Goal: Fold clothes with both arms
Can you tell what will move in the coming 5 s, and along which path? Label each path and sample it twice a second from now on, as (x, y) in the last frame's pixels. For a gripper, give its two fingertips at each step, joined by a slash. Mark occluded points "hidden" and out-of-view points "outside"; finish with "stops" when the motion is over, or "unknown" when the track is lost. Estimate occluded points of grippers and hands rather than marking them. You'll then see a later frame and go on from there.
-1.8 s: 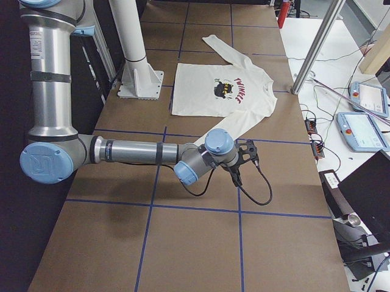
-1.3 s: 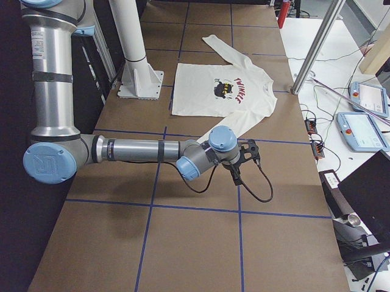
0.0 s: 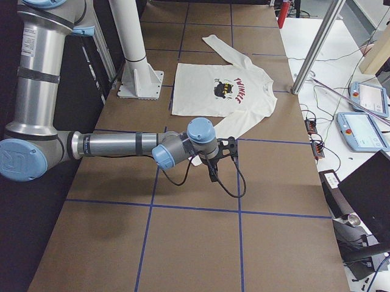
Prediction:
white long-sleeved shirt: (224, 95) (224, 95) (224, 95) (224, 95) (224, 95) (224, 95) (224, 95) (224, 94) (225, 91) (227, 88) (225, 87)
robot's left gripper: outside outside/(217, 4) (221, 3)/(217, 8) (223, 4)/(219, 8) (224, 4)/(220, 8) (224, 3)/(220, 8) (224, 3)/(220, 8) (224, 2)/(221, 7) stops
robot's right gripper: (213, 158)/(216, 177) (202, 159)/(204, 178) (199, 151)/(200, 168) (198, 147)/(197, 163) (198, 153)/(195, 168) (200, 155)/(196, 168) (197, 160)/(196, 164) (201, 141)/(201, 141) (227, 87)/(227, 87) (235, 55)/(235, 56) (222, 54)/(222, 54)

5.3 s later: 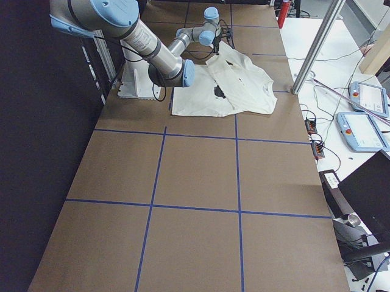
robot's left gripper: (227, 1)/(223, 5) (225, 8)/(222, 12) (220, 17)/(219, 20) (214, 28)/(213, 33) (212, 33)/(211, 37) (212, 35)/(212, 38) (213, 36)/(213, 36) (219, 32)/(219, 33) (226, 62)/(226, 63) (229, 96)/(229, 96) (225, 106)/(225, 106)
robot's right gripper: (218, 54)/(218, 55) (222, 52)/(221, 56) (230, 46)/(228, 52) (239, 68)/(235, 76) (241, 88)/(238, 97) (240, 88)/(237, 98) (241, 89)/(238, 100) (238, 101)/(235, 117) (236, 112)/(234, 129) stops

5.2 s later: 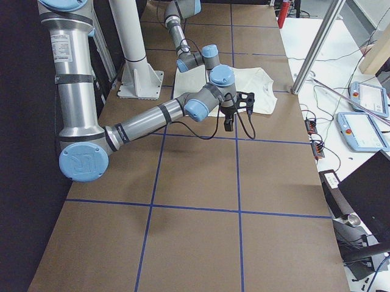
robot's left gripper: (222, 108)/(222, 108) (218, 109)/(218, 110) (227, 90)/(229, 93) (223, 57)/(223, 60) (220, 53)/(221, 55) (220, 53)/(221, 56) (219, 54)/(220, 56) (217, 55)/(218, 58) (196, 58)/(198, 61) (183, 59)/(185, 63) (179, 61)/(181, 64)
robot's right gripper: (234, 113)/(231, 130) (233, 112)/(231, 129) (229, 107)/(226, 123) (207, 97)/(201, 110) (186, 99)/(179, 110) (177, 106)/(171, 114) (176, 110)/(171, 117) (174, 113)/(173, 115) (173, 109)/(172, 109) stops

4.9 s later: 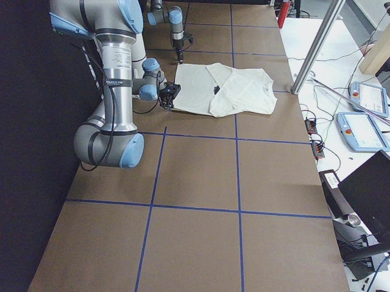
robot's left gripper: (179, 60)/(181, 64) (179, 62)/(180, 64) (179, 63)/(179, 63) (179, 63)/(179, 63) (178, 62)/(179, 65) (178, 63)/(179, 65) (178, 63)/(179, 65) (178, 64)/(178, 65) (178, 60)/(178, 60) (174, 51)/(174, 51) (207, 47)/(207, 47)
robot's right gripper: (173, 107)/(173, 107) (173, 107)/(173, 108) (173, 108)/(173, 108) (173, 107)/(173, 108) (173, 107)/(173, 108) (173, 107)/(173, 108) (173, 107)/(173, 107) (173, 107)/(173, 107) (172, 106)/(172, 106) (166, 100)/(165, 100) (199, 99)/(198, 99)

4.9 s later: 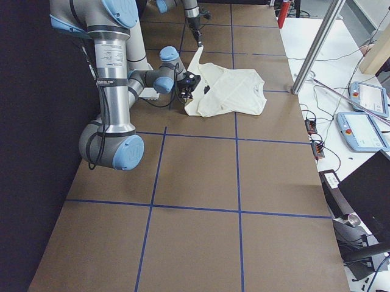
white long-sleeved shirt: (224, 89) (232, 89) (236, 89) (238, 89) (238, 89) (238, 89) (238, 89) (238, 89) (238, 89) (229, 92) (214, 96)
robot's left gripper: (198, 47)/(198, 47) (228, 51)/(228, 51) (240, 58)/(241, 58) (243, 60)/(243, 60) (243, 60)/(244, 61) (243, 58)/(245, 59) stops
robot's right gripper: (189, 97)/(189, 98) (230, 106)/(230, 106) (250, 109)/(249, 109) (255, 111)/(255, 111) (256, 110)/(254, 113) (243, 103)/(241, 110) (228, 107)/(224, 114) (221, 109)/(216, 116) (216, 112)/(214, 114) (210, 108)/(209, 108) (178, 97)/(177, 97)

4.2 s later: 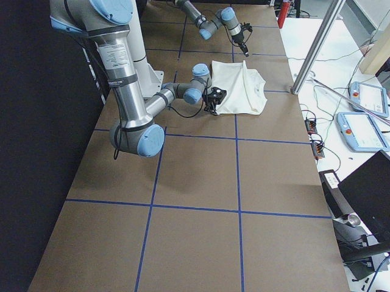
white long-sleeved shirt: (238, 89) (223, 93) (209, 98) (194, 102) (193, 103) (193, 103) (193, 103) (193, 103) (201, 100) (218, 93) (231, 88)
robot's left gripper: (246, 55)/(247, 57) (246, 55)/(247, 57) (240, 55)/(242, 56) (224, 52)/(226, 52) (204, 60)/(207, 61) (199, 68)/(202, 71) (199, 70)/(202, 73) (199, 72)/(202, 75) (204, 73)/(204, 74) (227, 64)/(228, 64) (260, 64)/(260, 65)
robot's right gripper: (215, 112)/(215, 113) (199, 103)/(199, 104) (167, 95)/(166, 96) (157, 96)/(154, 100) (180, 90)/(172, 102) (198, 88)/(189, 101) (200, 89)/(191, 102) (200, 89)/(191, 102) (200, 90)/(191, 102) (202, 85)/(194, 98) (205, 80)/(197, 93)

